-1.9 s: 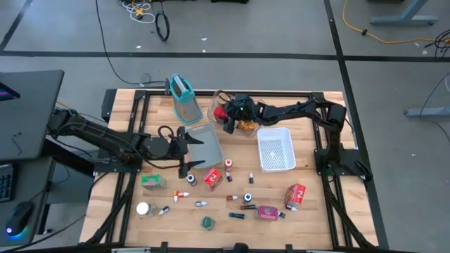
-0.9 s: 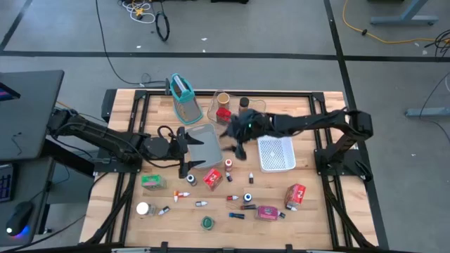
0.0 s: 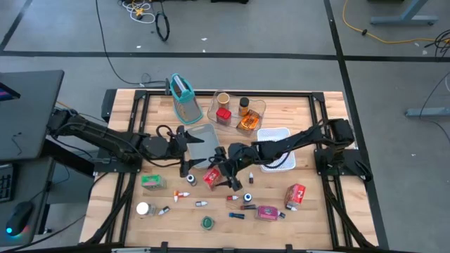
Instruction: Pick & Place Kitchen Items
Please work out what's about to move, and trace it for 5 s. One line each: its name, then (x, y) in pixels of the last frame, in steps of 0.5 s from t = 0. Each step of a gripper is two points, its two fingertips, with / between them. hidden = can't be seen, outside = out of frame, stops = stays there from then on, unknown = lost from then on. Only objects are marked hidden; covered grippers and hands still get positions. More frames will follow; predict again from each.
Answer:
colorful red box: (212, 179) (215, 188) stops
small red bottle with white cap: hidden hidden hidden hidden hidden hidden (229, 163) (222, 148) (209, 131) stops
robot's right gripper: (216, 185)/(208, 169) (217, 183)/(212, 170) (219, 193)/(213, 180) (219, 176)/(217, 161) (227, 169)/(227, 155) (226, 166)/(227, 159) (226, 160)/(227, 158) (227, 148)/(227, 146) (211, 126)/(212, 124) (212, 128)/(213, 126) (210, 128)/(212, 122)

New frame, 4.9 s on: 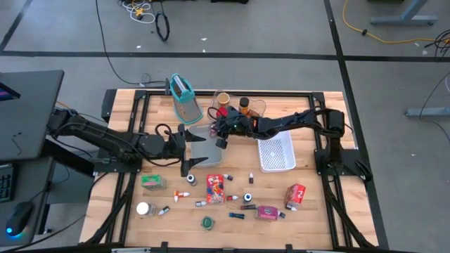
small dark bottle with white cap: (191, 180) (191, 180) (191, 180) (191, 180) (193, 180) (198, 179) (202, 178) (210, 144) hidden hidden hidden
robot's left gripper: (206, 140)/(208, 157) (204, 150)/(204, 168) (203, 169)/(199, 186) (200, 163)/(200, 179) (194, 169)/(195, 183) (192, 174)/(193, 182) (203, 172)/(204, 180) (201, 134)/(207, 139) (202, 129)/(208, 133) (203, 124)/(210, 129) (203, 122)/(210, 128)
robot's right gripper: (211, 129)/(213, 123) (211, 123)/(213, 115) (226, 139)/(227, 132) (240, 161)/(240, 154) (257, 139)/(259, 133) stops

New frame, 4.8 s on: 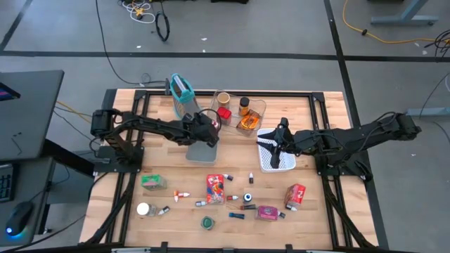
small blue bottle with white cap: (247, 199) (247, 199) (247, 199) (247, 199) (245, 197) (242, 194) (239, 190) (232, 176) (227, 167) (226, 165) (225, 153)
robot's left gripper: (203, 123)/(210, 128) (202, 121)/(210, 128) (206, 125)/(212, 135) (216, 160)/(217, 174) (215, 167)/(215, 181) (215, 167)/(215, 181) (215, 166)/(216, 181) (220, 165)/(223, 178) (229, 157)/(233, 169) (230, 158)/(233, 165) (226, 146)/(230, 153)
robot's right gripper: (256, 142)/(258, 136) (256, 142)/(258, 137) (257, 144)/(258, 138) (247, 172)/(247, 164) (247, 202)/(241, 192) (245, 196)/(242, 191) (239, 190)/(238, 188) (228, 169)/(228, 167) (227, 167)/(226, 165) (226, 166)/(225, 162) (230, 156)/(231, 146)

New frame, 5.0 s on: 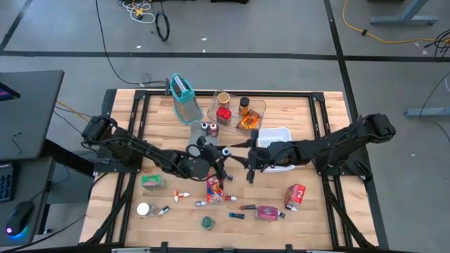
small blue bottle with white cap: (225, 153) (205, 134) (200, 129) (200, 127) (198, 126) hidden hidden hidden hidden hidden hidden
robot's left gripper: (226, 146)/(230, 153) (200, 125)/(206, 129) (198, 124)/(205, 125) (196, 124)/(205, 125) (196, 123)/(205, 125) (201, 132)/(207, 135) (200, 142)/(200, 143) (198, 143)/(198, 143) (196, 134)/(196, 134) (200, 128)/(200, 129) (203, 139)/(203, 140)
robot's right gripper: (230, 156)/(231, 146) (242, 146)/(245, 136) (241, 151)/(243, 141) (242, 152)/(244, 142) (242, 152)/(244, 142) (242, 152)/(244, 142) (241, 157)/(242, 147) (241, 158)/(241, 148) stops

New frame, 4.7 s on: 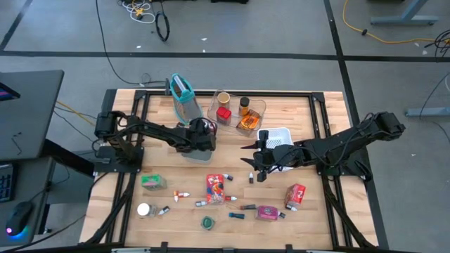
pink box: (266, 213) (266, 213) (266, 213) (266, 213) (266, 213) (266, 213) (266, 213) (266, 212) (266, 212) (269, 206) (272, 197)
robot's left gripper: (200, 130)/(200, 130) (204, 149)/(204, 149) (215, 181)/(215, 182) (221, 195)/(221, 196) (229, 170)/(229, 176) (233, 156)/(233, 164) (234, 151)/(234, 159) stops
robot's right gripper: (241, 158)/(241, 148) (241, 170)/(239, 159) (242, 181)/(239, 171) (243, 188)/(239, 177) (254, 198)/(250, 185) (259, 207)/(257, 197) (260, 201)/(258, 191) (266, 207)/(265, 197) (264, 210)/(263, 201) (264, 208)/(264, 206) (268, 192)/(268, 192)

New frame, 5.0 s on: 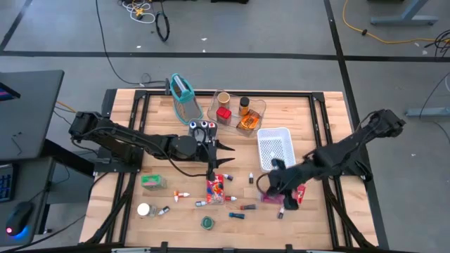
pink box: (272, 197) (281, 155) (277, 141) (279, 136) (280, 129) (280, 126) stops
white perforated basket: (276, 149) (276, 149) (276, 149) (277, 141) (277, 137) stops
robot's right gripper: (268, 192)/(268, 192) (277, 150)/(277, 150) (273, 139)/(273, 139) (276, 134)/(276, 133) (276, 126)/(276, 123) (278, 114)/(281, 107) (277, 122)/(279, 115) (278, 164)/(276, 157) (290, 198)/(285, 191) (294, 203)/(288, 197) (292, 200)/(289, 197)

